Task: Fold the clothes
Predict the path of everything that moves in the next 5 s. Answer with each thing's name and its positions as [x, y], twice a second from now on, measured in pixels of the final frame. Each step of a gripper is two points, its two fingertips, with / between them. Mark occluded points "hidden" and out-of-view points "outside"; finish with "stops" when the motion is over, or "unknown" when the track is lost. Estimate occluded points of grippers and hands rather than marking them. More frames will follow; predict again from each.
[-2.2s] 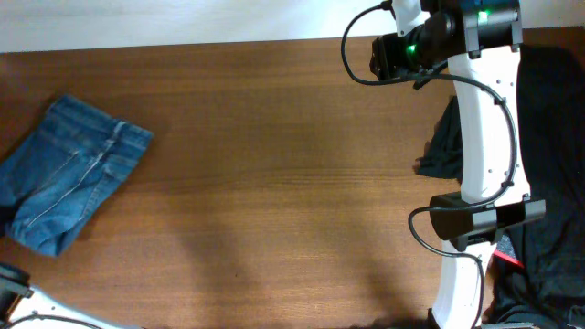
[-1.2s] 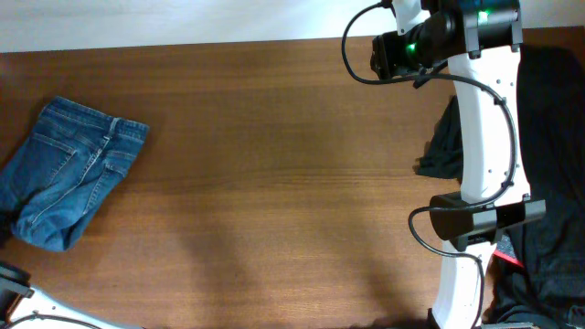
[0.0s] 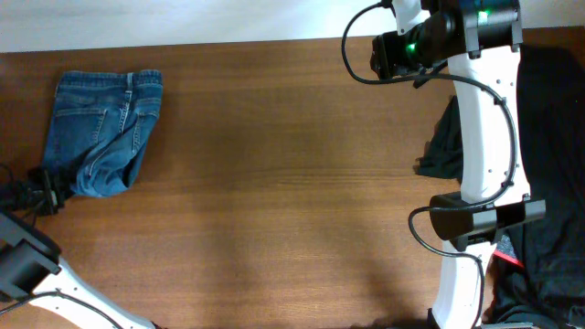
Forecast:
folded blue jeans: [103, 131] [115, 131] stops
robot's left gripper: [89, 184]/[88, 180] [105, 203]/[103, 172] [89, 212]/[100, 178] [39, 113]/[60, 99] [97, 113]/[100, 112] [103, 147]/[127, 141] [68, 85]/[120, 75] [80, 77]/[131, 72] [130, 87]/[180, 90] [128, 116]/[179, 116] [123, 154]/[178, 155]
robot's right gripper: [372, 66]/[399, 60] [372, 65]/[399, 60] [372, 65]/[399, 59] [373, 64]/[401, 59] [374, 68]/[401, 62] [367, 70]/[408, 61] [364, 71]/[411, 61] [383, 54]/[431, 46] [469, 64]/[518, 72] [470, 121]/[524, 128] [426, 191]/[480, 182]

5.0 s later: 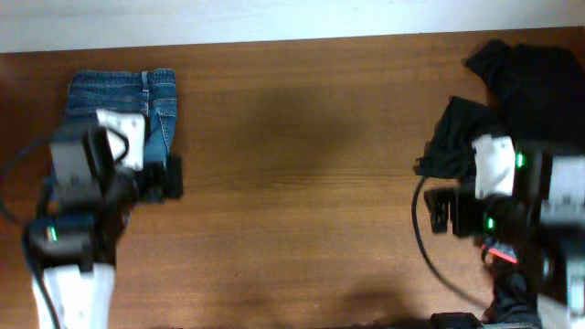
robot's left gripper: [123, 154]/[178, 155] [132, 204]/[187, 208] [132, 204]/[187, 208] [132, 204]/[187, 208] [133, 205]/[188, 209] [133, 205]/[188, 209] [133, 205]/[188, 209] [133, 205]/[188, 209] [133, 205]/[188, 209] [132, 206]/[188, 210] [140, 219]/[193, 222]
robot's right gripper: [426, 191]/[480, 182] [433, 226]/[490, 217] [434, 226]/[491, 217] [434, 227]/[491, 218] [438, 259]/[496, 250] [423, 210]/[477, 203] [415, 198]/[465, 194] stops

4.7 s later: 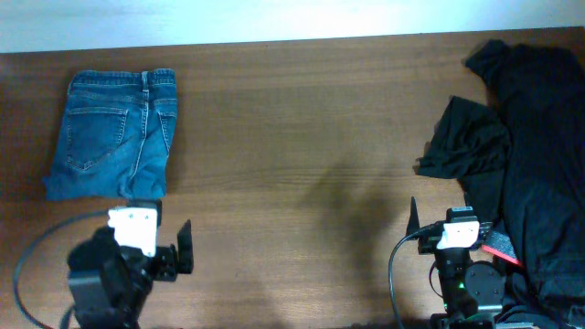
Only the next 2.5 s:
robot's left gripper: [133, 217]/[188, 221] [140, 215]/[193, 218] [143, 209]/[195, 211] stops

